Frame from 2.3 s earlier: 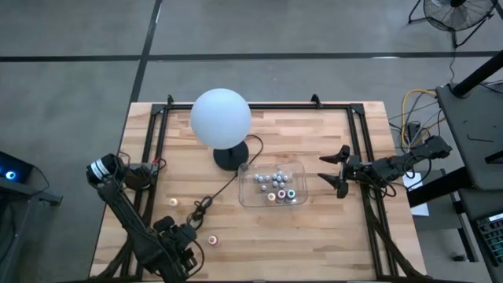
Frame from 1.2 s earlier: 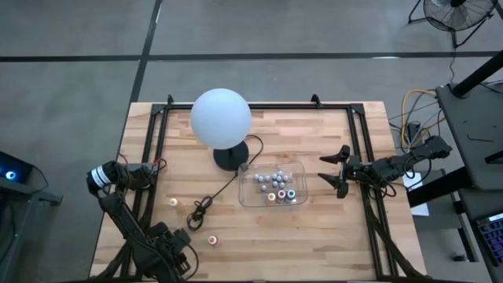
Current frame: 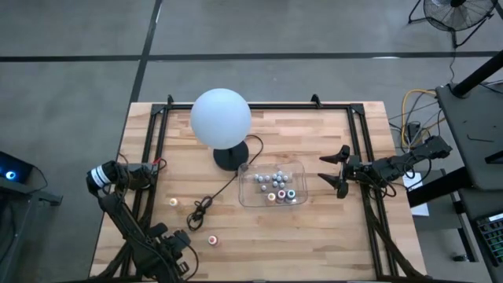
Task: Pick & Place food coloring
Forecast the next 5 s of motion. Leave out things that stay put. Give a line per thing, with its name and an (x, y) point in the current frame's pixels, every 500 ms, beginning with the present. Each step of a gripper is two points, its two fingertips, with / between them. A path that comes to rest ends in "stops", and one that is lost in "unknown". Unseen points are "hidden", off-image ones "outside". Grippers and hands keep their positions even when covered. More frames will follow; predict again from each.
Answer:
robot's left gripper: (178, 254)/(178, 255) (179, 250)/(180, 252) (190, 233)/(191, 234) (209, 217)/(210, 218) (231, 200)/(232, 201) (250, 192)/(251, 193) (257, 187)/(258, 188) (260, 181)/(261, 182) (263, 182)/(264, 184) stops

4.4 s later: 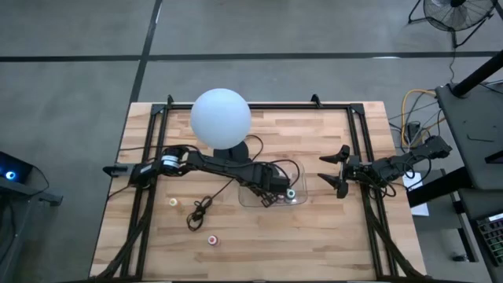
robot's left gripper: (262, 182)/(263, 184) (263, 182)/(264, 184) (263, 182)/(265, 185) (261, 179)/(263, 183) (256, 175)/(265, 187) (245, 185)/(256, 200) (222, 188)/(231, 205) (202, 192)/(205, 211) (186, 190)/(189, 207) (180, 193)/(184, 210) (179, 198)/(183, 214)

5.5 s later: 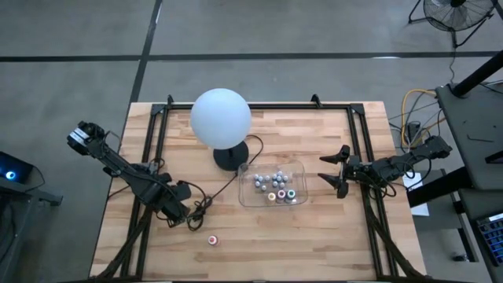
robot's left gripper: (179, 203)/(181, 209) (180, 205)/(182, 210) (181, 207)/(182, 211) (188, 212)/(189, 217) (217, 218)/(219, 223) (246, 209)/(248, 214) (259, 185)/(261, 189) (263, 182)/(266, 186) (263, 186)/(265, 190) (264, 190)/(267, 194) (266, 192)/(269, 197)

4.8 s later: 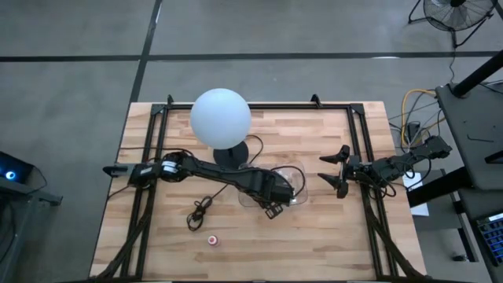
robot's left gripper: (266, 192)/(269, 196) (265, 191)/(270, 198) (259, 187)/(268, 201) (251, 194)/(258, 213) (232, 201)/(235, 222) (216, 208)/(215, 230) (213, 216)/(211, 237) (215, 225)/(212, 246) (218, 229)/(215, 249) (219, 230)/(216, 250) (219, 233)/(217, 246)

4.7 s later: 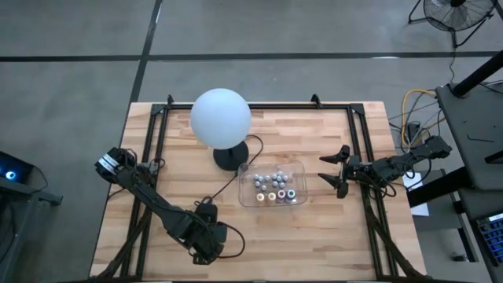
robot's left gripper: (219, 231)/(217, 249) (218, 234)/(217, 245) (219, 237)/(218, 243) (218, 237)/(218, 244) (215, 233)/(214, 240) (225, 217)/(225, 223) (244, 195)/(245, 201) (249, 179)/(251, 184) (250, 185)/(252, 190) (251, 191)/(253, 196) (252, 194)/(254, 199)

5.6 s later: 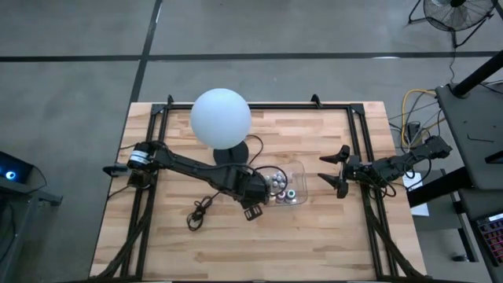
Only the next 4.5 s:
robot's left gripper: (254, 193)/(256, 198) (255, 192)/(257, 196) (256, 192)/(258, 197) (254, 191)/(258, 199) (251, 188)/(258, 204) (242, 186)/(248, 203) (224, 195)/(223, 213) (207, 190)/(204, 207) (199, 182)/(199, 198) (194, 173)/(196, 187)

